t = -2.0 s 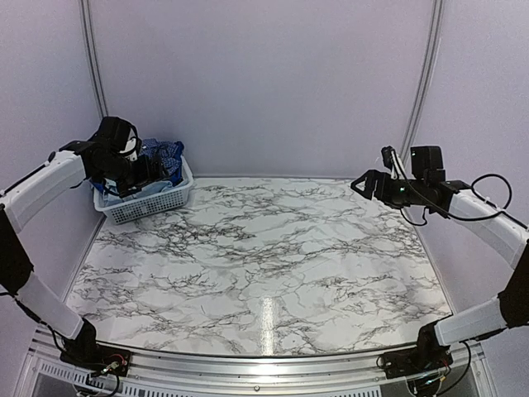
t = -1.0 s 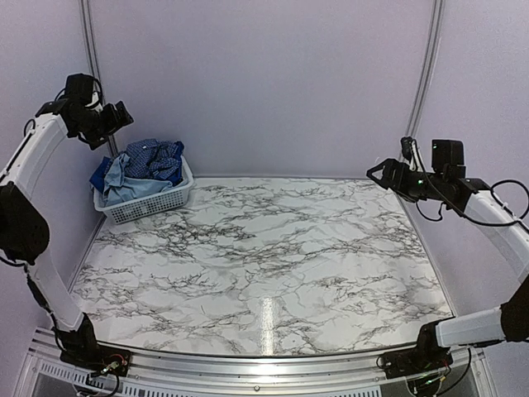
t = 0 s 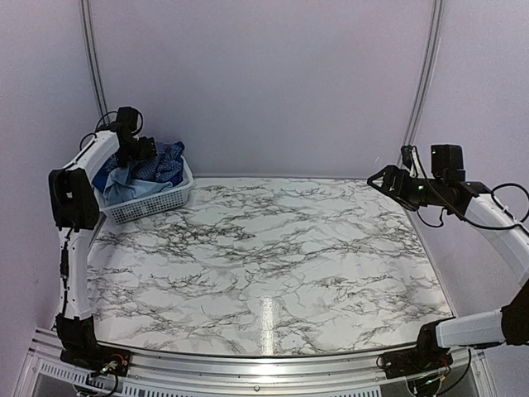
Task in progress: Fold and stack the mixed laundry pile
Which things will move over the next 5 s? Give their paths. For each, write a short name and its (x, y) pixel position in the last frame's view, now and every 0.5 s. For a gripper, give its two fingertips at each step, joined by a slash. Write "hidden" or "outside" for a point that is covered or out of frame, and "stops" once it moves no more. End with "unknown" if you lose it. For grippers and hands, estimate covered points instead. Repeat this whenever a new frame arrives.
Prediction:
blue checked shirt: (155, 163) (152, 161) (154, 163) (153, 162) (141, 118) (156, 93) (260, 147) (286, 262) (285, 261) (280, 257) (269, 244)
robot's left gripper: (129, 161)/(153, 154) (130, 129)/(157, 124) (134, 159)/(160, 154) (136, 156)/(141, 155) (121, 85)/(122, 84) (155, 49)/(155, 48) (219, 72)/(222, 65) (174, 193)/(199, 185) (252, 243)/(272, 255) (238, 217)/(238, 217) (158, 225)/(158, 225)
robot's right gripper: (369, 181)/(389, 193) (367, 184)/(387, 196) (366, 184)/(387, 197) (367, 186)/(388, 199) (367, 185)/(387, 198) (366, 181)/(385, 194) (360, 178)/(377, 191) (352, 210)/(370, 221) (335, 256)/(352, 264) (333, 263)/(349, 271) (351, 253)/(367, 261)

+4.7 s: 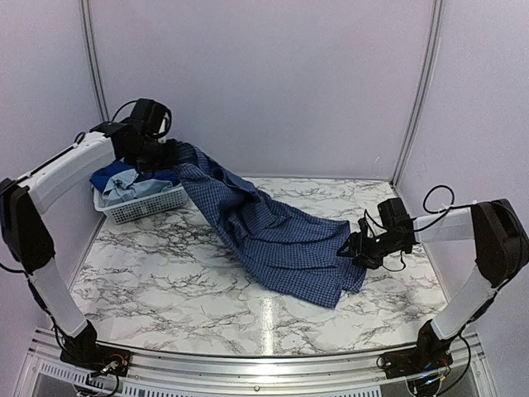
blue checked shirt: (269, 235) (269, 253) (269, 268) (269, 268) (272, 259) (268, 177) (269, 190) (272, 237) stops
robot's left gripper: (176, 164)/(176, 164) (140, 254)/(149, 255) (169, 244)/(190, 249) (197, 274)/(222, 287) (210, 240)/(210, 240) (193, 112)/(193, 112) (193, 135)/(194, 135) (165, 207)/(196, 214) (200, 239)/(229, 246) (198, 246)/(227, 250) (174, 230)/(202, 228)
robot's right gripper: (340, 255)/(355, 264) (356, 259)/(372, 265) (333, 260)/(350, 261) (335, 281)/(353, 277) (346, 252)/(347, 252) (374, 142)/(374, 142) (392, 112)/(392, 112) (351, 212)/(368, 216) (308, 233)/(324, 238) (293, 226)/(303, 228) (273, 246)/(273, 246)

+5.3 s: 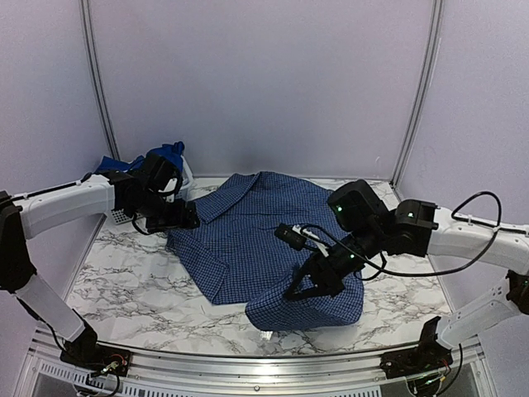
blue checked shirt: (272, 246) (273, 245) (274, 244) (274, 244) (284, 268) (290, 276) (290, 276) (287, 276) (276, 276) (274, 279) (273, 283)
robot's left gripper: (172, 227)/(199, 224) (184, 243)/(208, 245) (212, 260)/(236, 267) (213, 268)/(214, 268) (168, 279)/(176, 279) (214, 283)/(233, 288) (223, 293)/(223, 293) (175, 280)/(175, 280) (127, 297)/(148, 286) (170, 267)/(187, 269) (177, 304)/(181, 305)
robot's right gripper: (285, 296)/(285, 296) (291, 246)/(291, 246) (312, 257)/(317, 257) (314, 272)/(323, 270) (316, 311)/(327, 309) (323, 264)/(339, 265) (323, 284)/(341, 285) (324, 276)/(324, 276) (265, 248)/(276, 246) (312, 245)/(325, 246) (315, 265)/(325, 265)

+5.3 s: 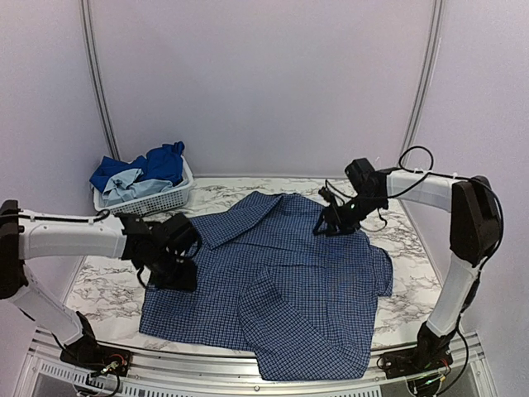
robot's left gripper: (178, 286)/(196, 287) (218, 182)/(238, 180) (227, 202)/(243, 201) (242, 204)/(242, 204) (267, 161)/(267, 161) (286, 230)/(286, 230) (216, 255)/(222, 278) (200, 222)/(230, 239) (211, 243)/(239, 256) (269, 303)/(275, 323) (239, 284)/(251, 317)
robot's right gripper: (315, 233)/(327, 235) (311, 194)/(324, 198) (308, 200)/(322, 204) (307, 207)/(310, 208) (293, 227)/(299, 227) (345, 173)/(354, 175) (321, 212)/(331, 213) (299, 222)/(306, 222) (323, 280)/(329, 279) (316, 252)/(326, 250) (273, 242)/(283, 237)

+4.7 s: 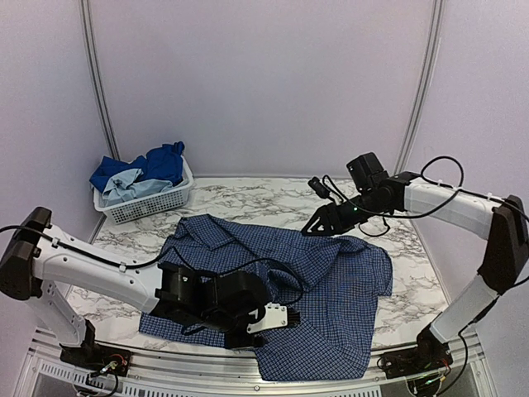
blue checked shirt: (268, 294) (268, 294) (268, 294) (268, 294) (268, 292) (269, 286) (272, 274) (274, 268) (274, 266) (273, 265) (270, 263)
robot's left gripper: (265, 321)/(266, 342) (198, 249)/(226, 272) (181, 252)/(212, 262) (175, 248)/(206, 255) (168, 241)/(199, 244) (179, 221)/(210, 228) (206, 217)/(223, 230) (213, 228)/(224, 241) (218, 232)/(222, 236) (203, 209)/(203, 209) (192, 188)/(192, 188)
robot's right gripper: (302, 234)/(312, 232) (260, 248)/(269, 242) (288, 295)/(295, 286) (281, 286)/(293, 277) (273, 294)/(277, 293) (301, 164)/(301, 164) (319, 94)/(319, 94) (325, 86)/(325, 86) (328, 77)/(328, 77) (325, 89)/(325, 89) (338, 86)/(338, 86)

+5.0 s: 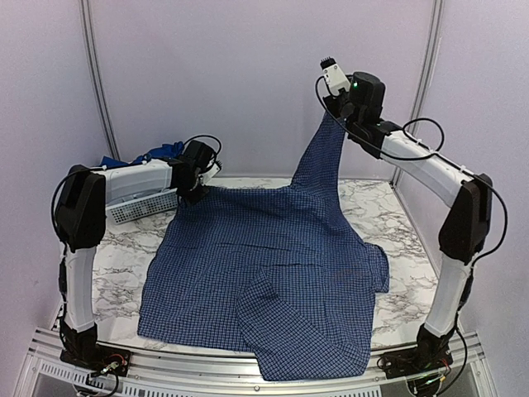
blue checked shirt: (270, 262) (267, 277) (266, 287) stops
robot's left gripper: (192, 188)/(192, 188) (184, 203)/(184, 203) (183, 218)/(184, 219) (180, 191)/(198, 205) (238, 227)/(253, 236) (254, 236)/(270, 243) (260, 241)/(275, 247) (263, 238)/(275, 243) (271, 236)/(278, 239) (280, 235)/(280, 235) (320, 222)/(321, 223)
robot's right gripper: (337, 87)/(337, 87) (324, 102)/(324, 102) (294, 200)/(300, 196) (354, 171)/(381, 173) (333, 219)/(348, 221) (327, 214)/(342, 214) (317, 215)/(328, 213) (318, 219)/(325, 217) (323, 222)/(324, 221) (329, 213)/(329, 213) (352, 215)/(352, 215)

